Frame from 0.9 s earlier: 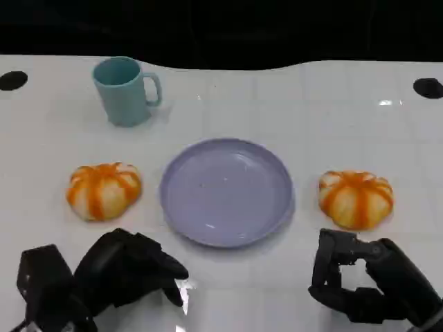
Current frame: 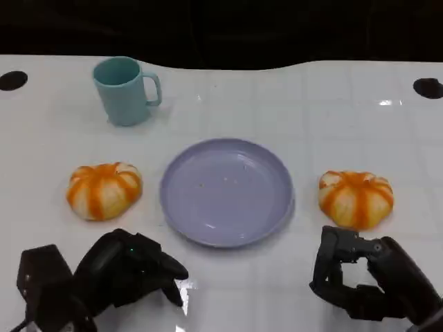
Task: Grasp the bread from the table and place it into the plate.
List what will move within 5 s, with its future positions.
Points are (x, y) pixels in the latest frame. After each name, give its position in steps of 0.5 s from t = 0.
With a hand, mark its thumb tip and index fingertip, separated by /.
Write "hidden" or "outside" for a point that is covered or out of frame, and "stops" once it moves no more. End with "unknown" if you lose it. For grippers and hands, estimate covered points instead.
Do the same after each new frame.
orange-striped bread roll: (356, 199) (356, 199) (356, 199) (356, 199) (356, 199) (356, 199) (358, 197) (360, 186) (349, 174) (317, 172) (277, 172)
right robot hand: (310, 285)/(316, 284) (315, 264)/(307, 246) (332, 247)/(319, 190) (346, 235)/(329, 149) (348, 244)/(326, 166) (349, 242)/(327, 171) (343, 228)/(325, 177) (334, 215)/(327, 189) (327, 204)/(324, 186) (303, 202)/(298, 187) (267, 202)/(260, 190)

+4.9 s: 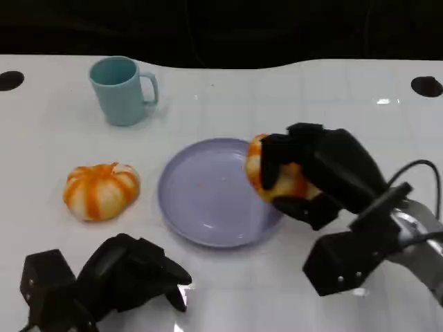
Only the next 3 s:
orange-striped bread roll: (282, 171) (255, 179) (232, 169) (230, 166) (205, 186) (199, 192) (199, 192)
left robot hand: (184, 311)/(191, 282) (185, 311)/(192, 282) (185, 311)/(192, 282) (187, 311)/(194, 282) (188, 312)/(194, 283) (189, 313)/(196, 284) (191, 317)/(198, 288)
right robot hand: (273, 201)/(267, 189) (245, 207)/(235, 192) (232, 209)/(207, 164) (241, 221)/(209, 149) (251, 228)/(220, 168) (271, 235)/(248, 194) (301, 268)/(292, 250)

